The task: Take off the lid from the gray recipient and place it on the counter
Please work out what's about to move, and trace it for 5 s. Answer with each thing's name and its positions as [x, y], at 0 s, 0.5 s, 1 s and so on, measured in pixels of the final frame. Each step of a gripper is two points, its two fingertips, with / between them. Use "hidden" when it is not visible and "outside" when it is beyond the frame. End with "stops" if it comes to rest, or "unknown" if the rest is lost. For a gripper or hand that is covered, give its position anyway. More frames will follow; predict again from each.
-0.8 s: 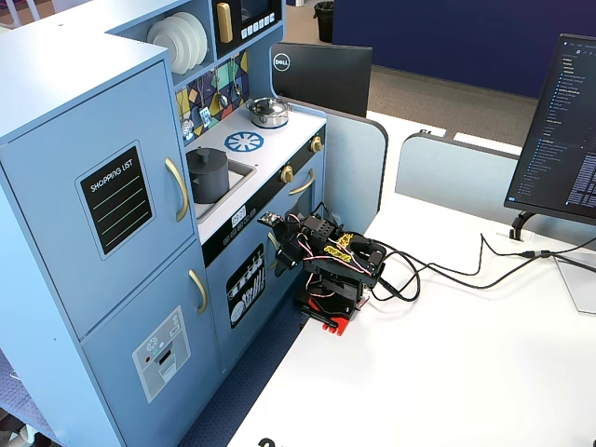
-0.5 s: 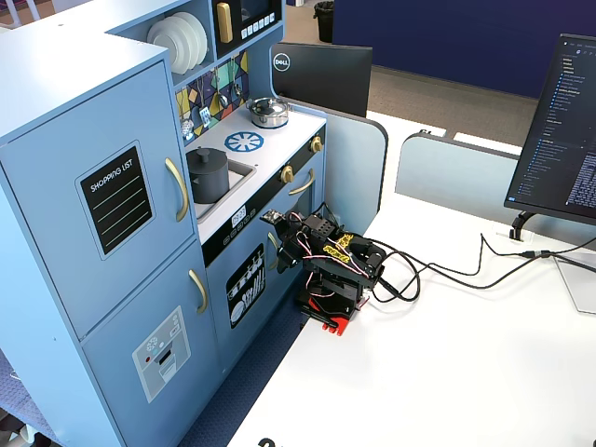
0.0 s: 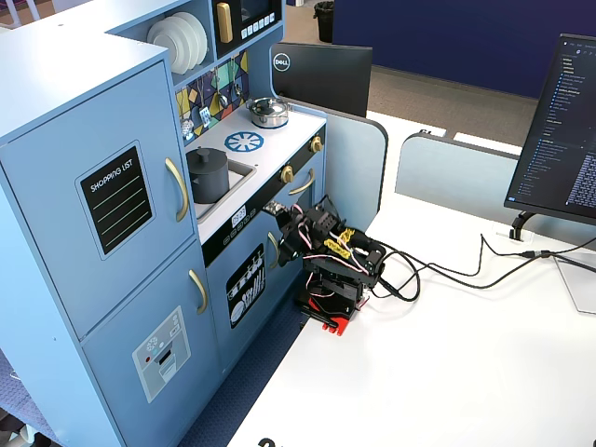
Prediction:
gray pot lid: [206, 159] [206, 159] [206, 159] [206, 159] [206, 159] [208, 155] [214, 145] [220, 134] [239, 137] [258, 141] [261, 149]
black robot gripper: [278, 266]/[282, 264] [242, 200]/[254, 190] [216, 168]/[231, 156] [203, 163]/[216, 152] [197, 162]/[205, 152] [197, 157]/[203, 149] [206, 145]/[209, 139] [214, 134]/[216, 129] [233, 137]/[236, 132] [251, 139]/[256, 135] [255, 146]/[260, 143]

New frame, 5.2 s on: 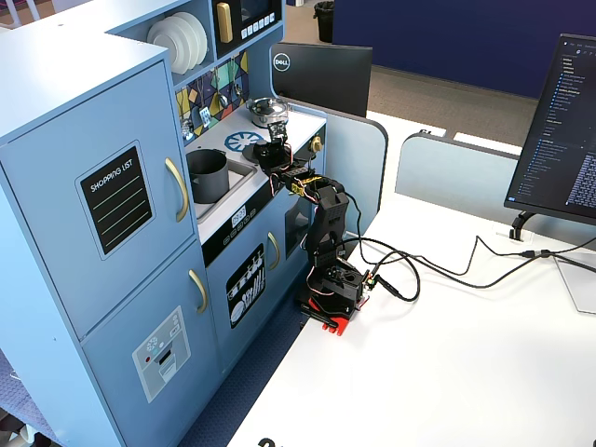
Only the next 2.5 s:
black robot gripper: [254, 149]/[260, 145] [253, 150]/[262, 145] [247, 149]/[264, 143] [254, 187]/[267, 182] [261, 225]/[269, 221] [266, 255]/[271, 251]

